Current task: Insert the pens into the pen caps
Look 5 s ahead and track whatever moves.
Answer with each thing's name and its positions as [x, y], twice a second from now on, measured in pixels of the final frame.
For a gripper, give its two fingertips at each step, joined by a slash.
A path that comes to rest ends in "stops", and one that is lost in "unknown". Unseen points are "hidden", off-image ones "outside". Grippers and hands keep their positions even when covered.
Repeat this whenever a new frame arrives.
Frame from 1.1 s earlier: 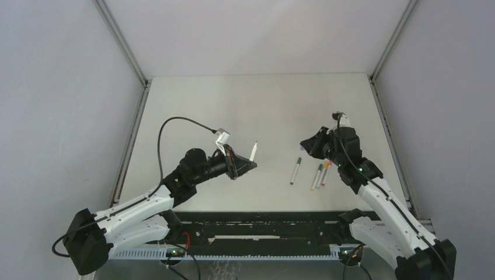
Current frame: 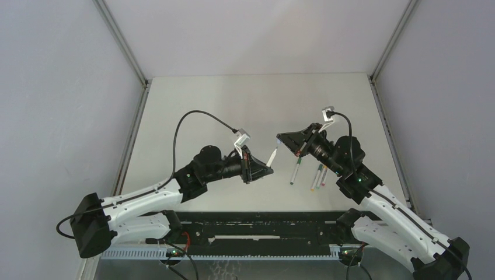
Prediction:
white pen: [271, 160] [270, 161] [269, 161] [269, 160] [268, 160] [267, 159] [266, 158] [262, 154] [262, 158] stops
blue pen cap: [279, 141] [278, 142] [276, 142] [276, 143] [274, 143] [273, 143] [273, 142] [267, 139] [268, 143] stops
robot's left gripper: [272, 170]/[272, 170] [272, 170]/[272, 170] [271, 170]/[271, 170] [271, 168]/[271, 168] [270, 167]/[270, 167] [269, 164]/[269, 164] [270, 162]/[270, 162] [266, 160]/[266, 160] [266, 165]/[267, 165] stops
robot's right gripper: [279, 134]/[279, 134] [277, 135]/[278, 135] [276, 137]/[277, 136] [275, 138]/[276, 138] [275, 139]/[276, 138] [273, 140]/[273, 140] [272, 139]/[273, 139] [277, 141]/[285, 131] [268, 145]/[271, 135] [266, 142]/[266, 139] [264, 144]/[264, 143]

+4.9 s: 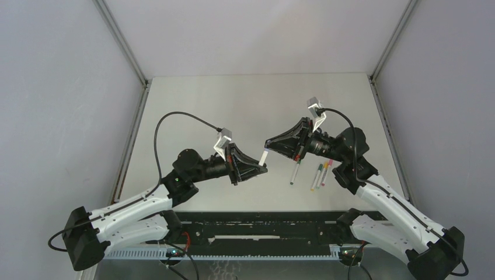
white pen: [263, 159] [262, 162] [261, 165] [259, 166] [258, 166] [257, 168] [256, 172] [263, 171] [282, 163] [304, 174] [307, 178]
blue pen cap: [268, 146] [267, 149] [266, 152] [264, 152] [262, 152] [262, 155] [262, 158] [267, 157] [287, 149] [308, 160] [311, 166]
robot's left gripper: [267, 167]/[267, 167] [267, 169]/[267, 170] [266, 173]/[266, 173] [263, 172]/[263, 172] [262, 172]/[262, 172] [261, 175]/[261, 175] [260, 178]/[260, 179] [262, 179]/[262, 179] [242, 145]/[252, 157] [178, 151]/[195, 143] [157, 156]/[176, 145]
robot's right gripper: [265, 143]/[265, 143] [263, 147]/[264, 146] [262, 151]/[262, 150] [260, 151]/[260, 151] [258, 151]/[259, 151] [258, 155]/[259, 154] [259, 159]/[259, 159] [256, 159]/[256, 158] [278, 151]/[278, 151] [311, 157]/[312, 157] [309, 161]/[320, 164]

